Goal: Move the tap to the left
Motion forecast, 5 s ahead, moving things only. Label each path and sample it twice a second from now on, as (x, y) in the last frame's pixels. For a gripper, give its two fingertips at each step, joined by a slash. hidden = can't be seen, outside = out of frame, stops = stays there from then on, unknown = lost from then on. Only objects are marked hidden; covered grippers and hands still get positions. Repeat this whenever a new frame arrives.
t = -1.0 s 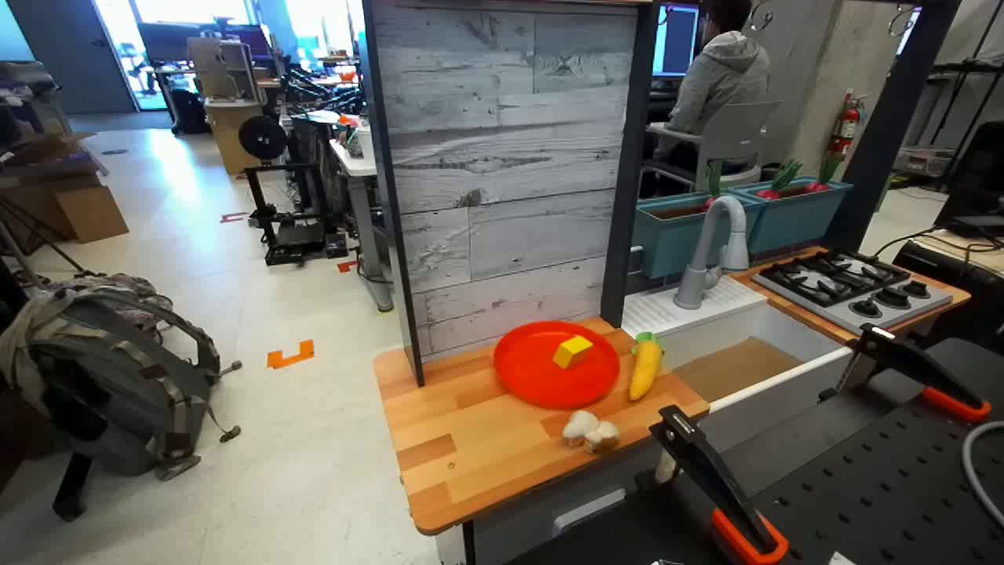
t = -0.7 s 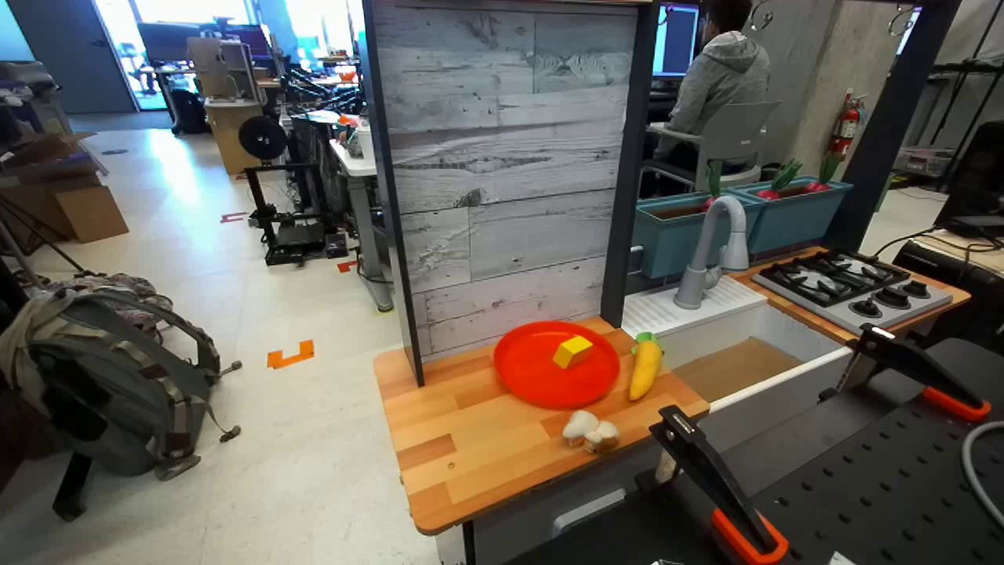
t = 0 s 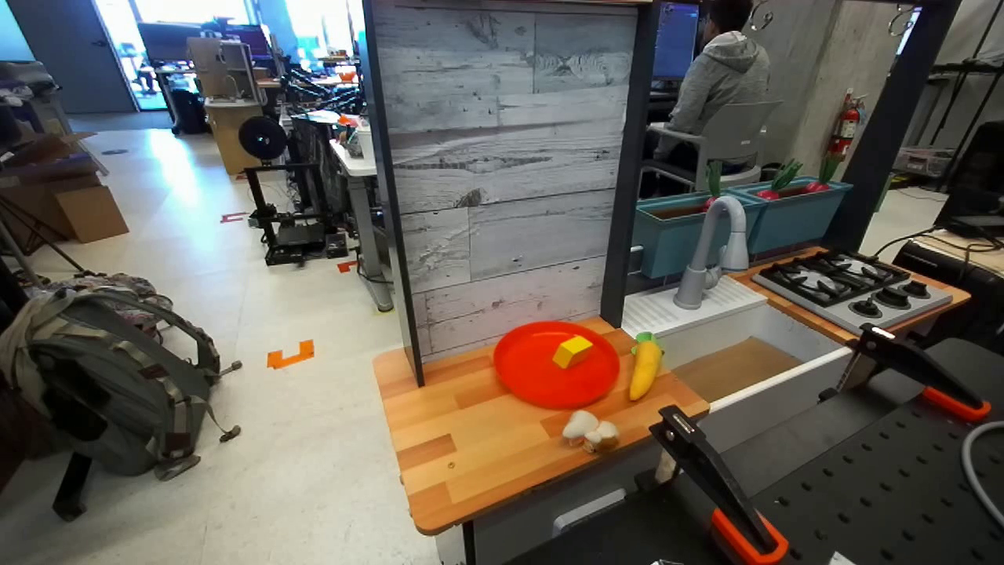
gray toy faucet: (715, 245) (715, 245) (715, 245) (715, 245) (715, 245) (715, 245) (715, 245) (713, 245) (708, 246) (690, 243) (689, 242)
gripper: outside (833, 19)/outside (784, 102)/(720, 80) (777, 155)/(720, 140) (778, 196)/(723, 183) (783, 227)/(729, 218) (765, 244)/(731, 241) (747, 246)/(730, 244) (729, 247)/(711, 242) (667, 215)/(651, 206) (652, 189)/(632, 175)

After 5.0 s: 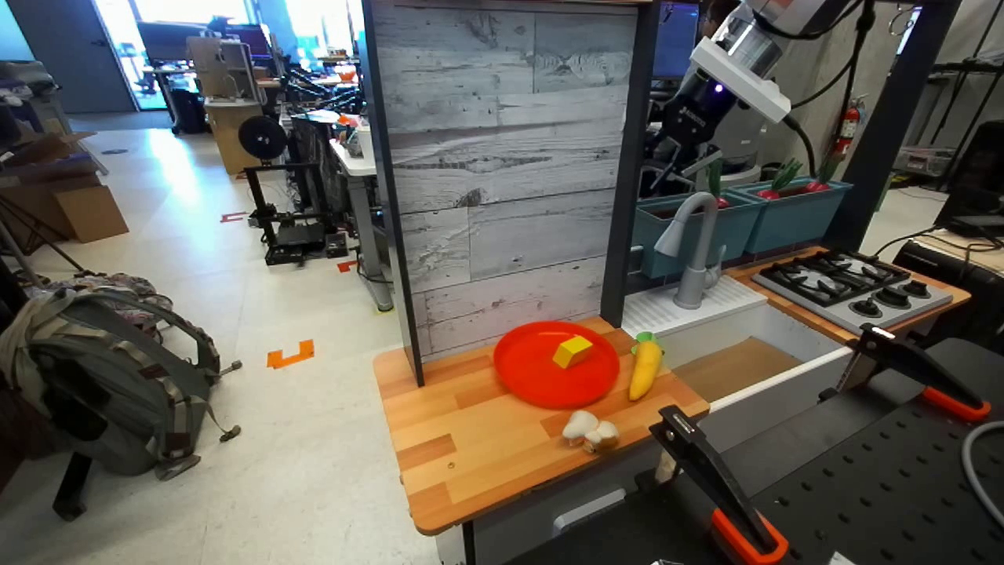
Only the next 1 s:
gripper: (652, 189)/(632, 175) (680, 196)/(635, 168) (738, 183)/(690, 150)

